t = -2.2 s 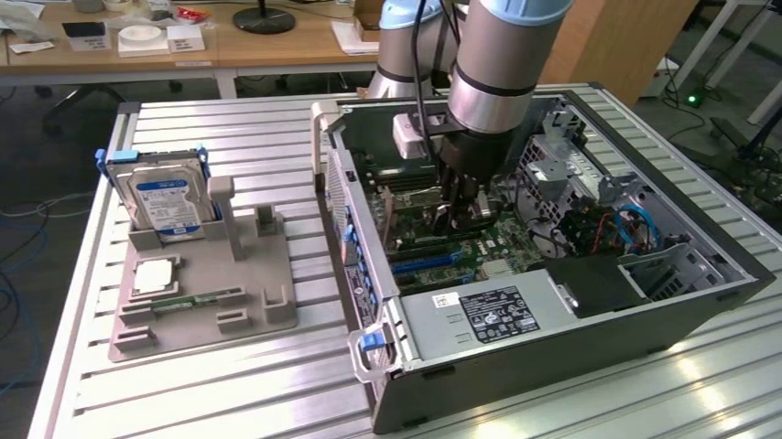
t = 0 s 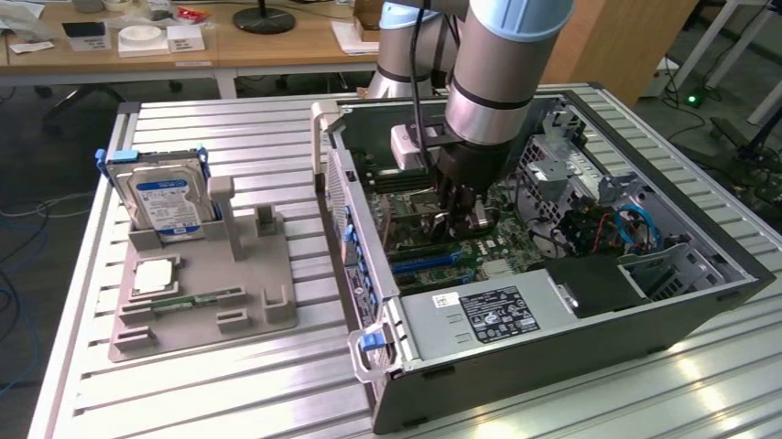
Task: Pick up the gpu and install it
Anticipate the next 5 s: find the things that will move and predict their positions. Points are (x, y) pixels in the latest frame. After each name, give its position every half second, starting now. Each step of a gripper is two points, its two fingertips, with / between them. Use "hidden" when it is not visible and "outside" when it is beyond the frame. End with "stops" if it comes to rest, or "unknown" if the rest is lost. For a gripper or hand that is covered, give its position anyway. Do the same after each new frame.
gripper: (443, 230)/(448, 241) (443, 230)/(448, 241) (444, 231)/(448, 242) (443, 232)/(447, 243) (443, 233)/(447, 244) (441, 234)/(446, 245) (440, 237)/(445, 248) (440, 239)/(444, 249) (438, 239)/(442, 250) stops

